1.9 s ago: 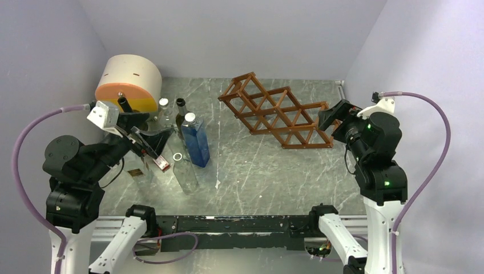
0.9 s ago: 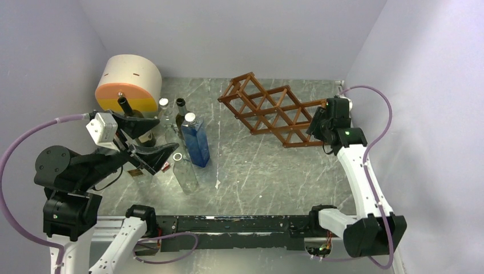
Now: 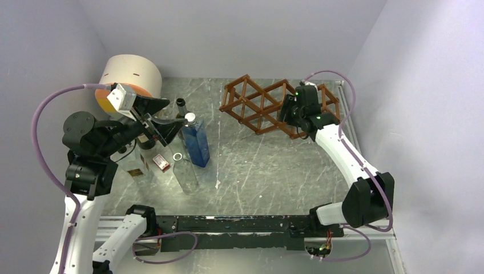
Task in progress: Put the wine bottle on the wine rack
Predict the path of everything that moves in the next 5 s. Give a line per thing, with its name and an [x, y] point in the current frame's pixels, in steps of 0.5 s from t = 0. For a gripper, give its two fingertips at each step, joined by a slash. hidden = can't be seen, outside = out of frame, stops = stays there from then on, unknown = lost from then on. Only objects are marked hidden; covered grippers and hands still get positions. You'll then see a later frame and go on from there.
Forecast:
wooden wine rack: [279, 107] [279, 106] [275, 100] stops
blue square bottle: [196, 142] [196, 142] [196, 142] [196, 142] [196, 142] [196, 142] [197, 143] [206, 139] [224, 122] [229, 118] [230, 115]
robot's left gripper: [169, 101]/[186, 118] [169, 99]/[186, 116] [168, 98]/[186, 116] [166, 97]/[184, 113] [175, 104]/[190, 111] [188, 116]/[206, 124] [192, 125]/[209, 132] [202, 127]/[215, 136] [213, 102]/[226, 112] [218, 98]/[231, 105] [218, 103]/[231, 109]
robot's right gripper: [279, 116]/[292, 119] [258, 112]/[278, 115] [253, 106]/[270, 110] [231, 114]/[248, 110] [230, 118]/[248, 116] [241, 120]/[260, 121] [248, 124]/[265, 129] [244, 126]/[260, 133] [245, 112]/[248, 131] [239, 110]/[235, 133] [235, 107]/[230, 128]

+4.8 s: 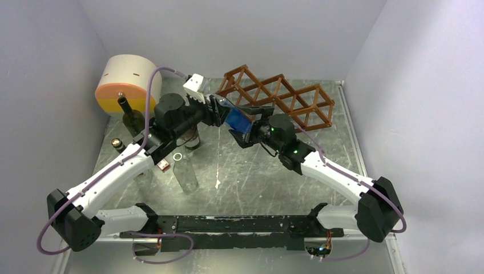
blue square bottle: [232, 115] [228, 116] [228, 117] [241, 132] [249, 138] [250, 131] [251, 129] [249, 131] [250, 133] [245, 135] [239, 138]
robot's left gripper: [219, 101]/[232, 107] [213, 104]/[225, 111] [212, 107]/[223, 116] [204, 105]/[221, 118] [214, 119]/[227, 136] [225, 140]/[235, 157] [228, 145]/[237, 158] [234, 148]/[242, 160] [230, 146]/[239, 155] [208, 157]/[221, 163] [220, 151]/[233, 156]
robot's right gripper: [236, 106]/[230, 129] [234, 107]/[228, 127] [241, 104]/[235, 120] [254, 115]/[253, 128] [252, 118]/[260, 124] [251, 110]/[259, 117] [252, 109]/[258, 118] [250, 112]/[256, 120] [253, 116]/[265, 127] [273, 112]/[286, 122] [282, 109]/[294, 120]

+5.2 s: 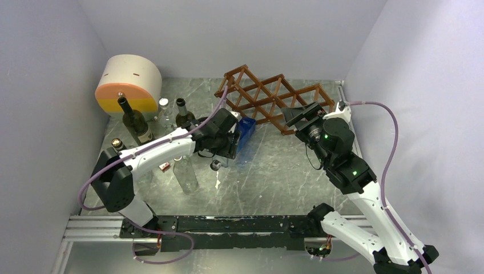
blue square bottle: [237, 139] [241, 134] [245, 130] [249, 126] [251, 121] [254, 113] [255, 109] stops
robot's left gripper: [222, 152]/[235, 156] [229, 148]/[242, 149] [235, 146]/[248, 146] [241, 142]/[254, 140] [243, 139]/[254, 138] [246, 132]/[258, 131] [249, 126]/[261, 125] [248, 121]/[262, 120] [243, 120]/[260, 119] [235, 109]/[253, 110] [210, 99]/[232, 105]
robot's right gripper: [284, 108]/[295, 120] [284, 110]/[295, 122] [285, 111]/[295, 123] [286, 112]/[296, 124] [288, 111]/[298, 122] [290, 111]/[299, 122] [294, 112]/[303, 123] [296, 112]/[305, 124] [294, 112]/[304, 124] [293, 113]/[308, 126] [275, 117]/[294, 121]

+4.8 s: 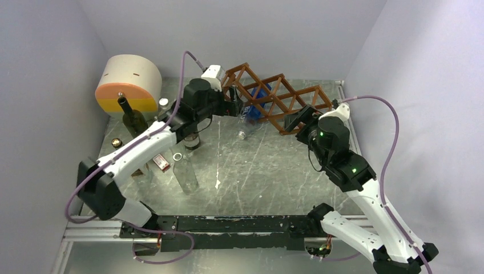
clear glass bottle: [185, 174] [185, 174] [185, 174] [185, 174] [188, 174] [217, 150] [235, 139] [248, 135] [246, 134] [244, 129] [244, 127]
robot's left gripper: [224, 100]/[244, 104] [191, 97]/[215, 102] [160, 93]/[188, 97] [141, 90]/[171, 90] [132, 92]/[162, 91] [164, 106]/[190, 113] [211, 131]/[225, 150] [227, 132]/[236, 152] [234, 136]/[239, 150] [234, 116]/[236, 130] [234, 110]/[235, 123]
robot's right gripper: [286, 115]/[303, 125] [255, 120]/[271, 116] [204, 146]/[217, 132] [174, 166]/[185, 149] [176, 159]/[180, 154] [205, 133]/[211, 129] [239, 120]/[246, 118] [246, 119]/[252, 118] [244, 124]/[259, 121] [261, 126]/[284, 122] [250, 120]/[273, 114]

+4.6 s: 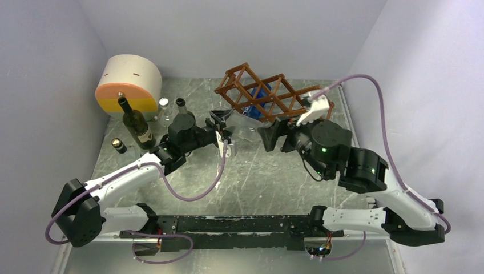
clear glass bottle: [244, 126] [244, 127] [243, 127] [243, 127] [244, 124] [254, 119] [273, 132] [281, 136] [281, 128] [282, 123] [282, 120]
robot's left gripper: [234, 112]/[236, 126] [234, 111]/[235, 123] [234, 110]/[234, 123] [233, 111]/[233, 124] [231, 104]/[233, 125] [217, 100]/[228, 122] [213, 97]/[234, 110] [214, 117]/[231, 130] [217, 124]/[234, 135] [224, 119]/[238, 132] [227, 116]/[241, 129]
robot's right gripper: [258, 127]/[282, 122] [249, 122]/[270, 115] [243, 137]/[259, 128] [244, 139]/[257, 132] [247, 138]/[259, 133] [259, 139]/[273, 135] [275, 154]/[289, 153] [283, 154]/[296, 155] [279, 146]/[291, 149] [277, 139]/[288, 144] [277, 135]/[289, 139]

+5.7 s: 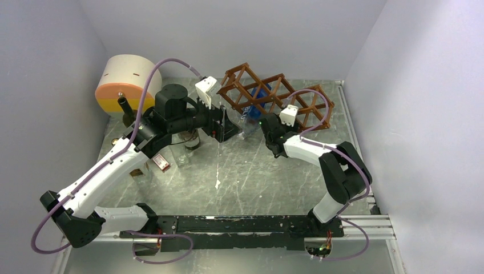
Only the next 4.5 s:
dark labelled wine bottle: [187, 126] [187, 126] [187, 126] [187, 126] [187, 126] [187, 126] [187, 126] [187, 126] [189, 126] [203, 132]
robot's left gripper: [227, 117]/[242, 130] [227, 117]/[242, 130] [224, 115]/[240, 127] [220, 114]/[237, 126] [220, 115]/[237, 126] [219, 115]/[237, 126] [192, 106]/[216, 112] [170, 108]/[191, 107] [179, 107]/[188, 107] [199, 110]/[205, 112]
robot's right gripper: [281, 130]/[292, 134] [278, 127]/[293, 132] [274, 119]/[292, 125] [274, 138]/[286, 141] [275, 140]/[281, 142] [269, 135]/[283, 140] [270, 127]/[285, 131] [268, 127]/[283, 130] [268, 126]/[281, 129] [259, 129]/[273, 129]

